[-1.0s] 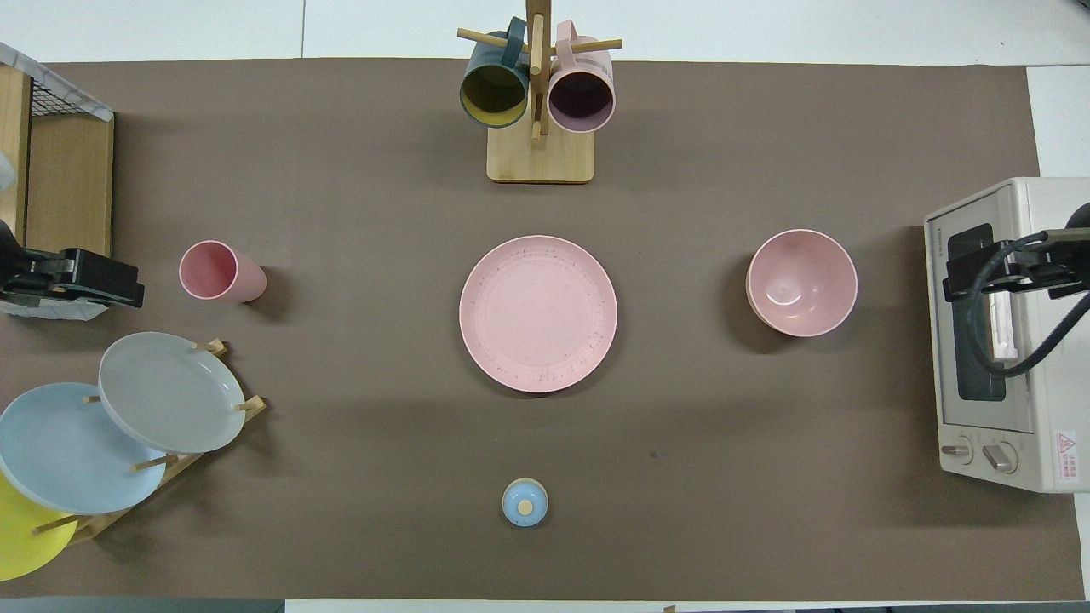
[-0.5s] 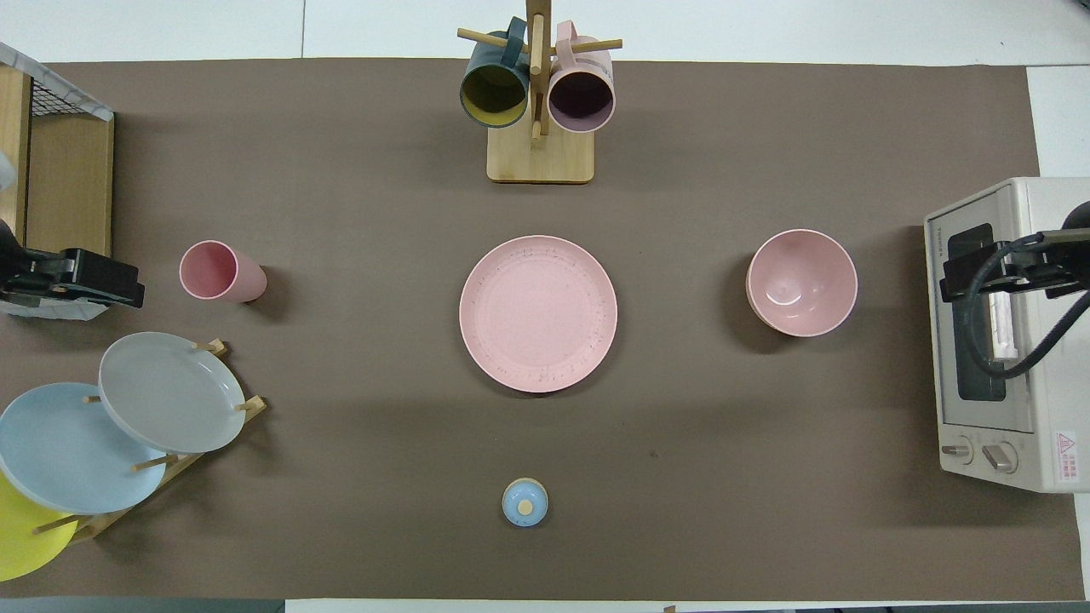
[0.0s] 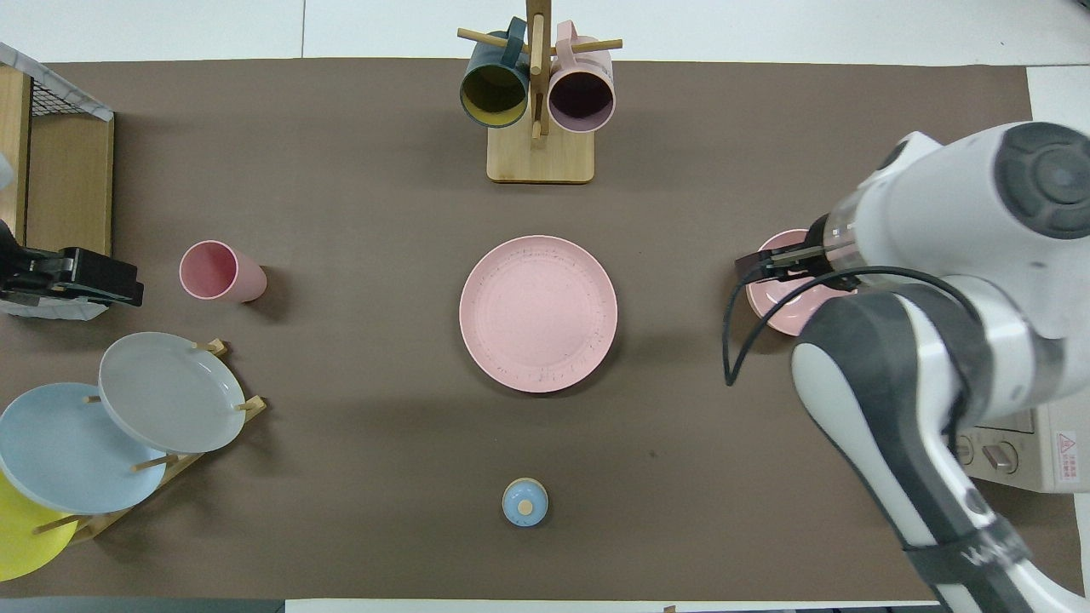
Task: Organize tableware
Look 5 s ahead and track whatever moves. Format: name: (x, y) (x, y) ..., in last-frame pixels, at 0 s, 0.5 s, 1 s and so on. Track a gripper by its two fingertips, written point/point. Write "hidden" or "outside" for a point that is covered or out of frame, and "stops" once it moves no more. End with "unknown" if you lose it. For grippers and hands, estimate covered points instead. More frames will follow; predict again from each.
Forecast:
pink bowl: (800, 283) (800, 283) hidden hidden hidden hidden (533, 317) stops
pink cup: (221, 272) (221, 272) (221, 272) (221, 272) (221, 272) (221, 272) (220, 272) (214, 268) (268, 256) (406, 254) hidden
robot's left gripper: (129, 292)/(32, 293) (134, 289)/(38, 291) (135, 290)/(40, 291) (155, 270)/(65, 272) (233, 232)/(162, 238) (263, 255)/(199, 265) (258, 262)/(220, 267) (238, 264)/(235, 264) (220, 228)/(217, 228) (430, 231)/(427, 232) (541, 289)/(538, 290)
robot's right gripper: (827, 261)/(752, 273) (766, 274)/(705, 284) (761, 284)/(718, 294) (736, 280)/(733, 281) (592, 283)/(589, 284) (493, 308)/(491, 308) (487, 317)/(485, 318) (504, 313)/(476, 316) (572, 254)/(500, 259) (902, 223)/(806, 231) (947, 291)/(854, 295)

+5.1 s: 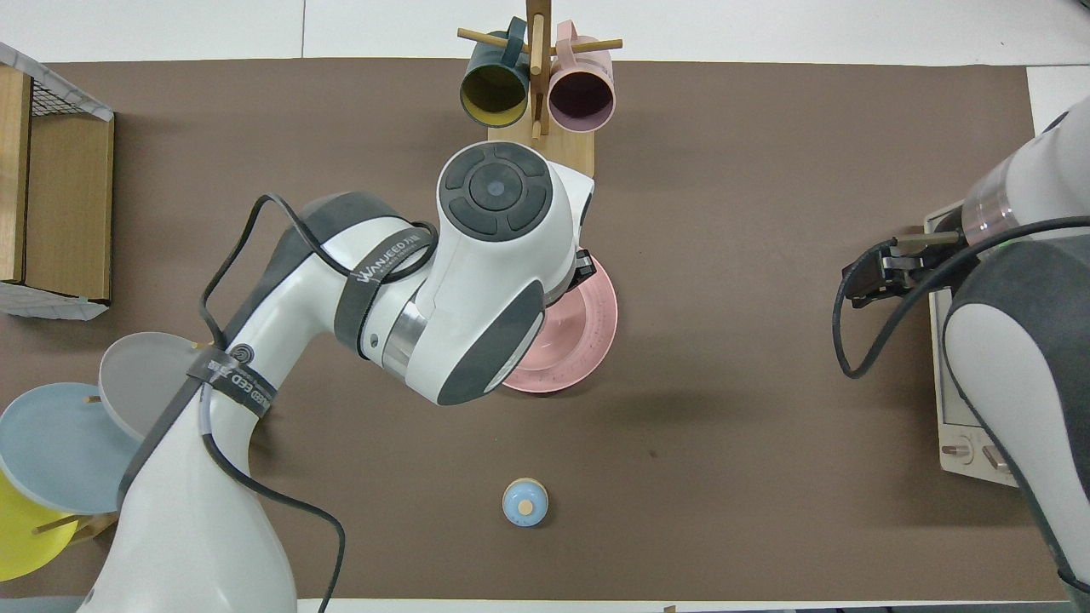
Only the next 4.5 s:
robot's left gripper: (544, 294)/(541, 296) (549, 309)/(546, 310) (555, 313)/(552, 314) (573, 308)/(538, 322) (567, 292)/(502, 321) (368, 254)/(281, 284) (110, 291)/(16, 300) (130, 308)/(38, 315) (115, 319)/(21, 327) (106, 303)/(10, 310)
robot's right gripper: (952, 292)/(858, 295) (990, 286)/(897, 290) (1015, 278)/(922, 277) (1023, 276)/(930, 277) (1020, 275)/(927, 277) (1022, 277)/(929, 279) (1032, 278)/(939, 278) stops

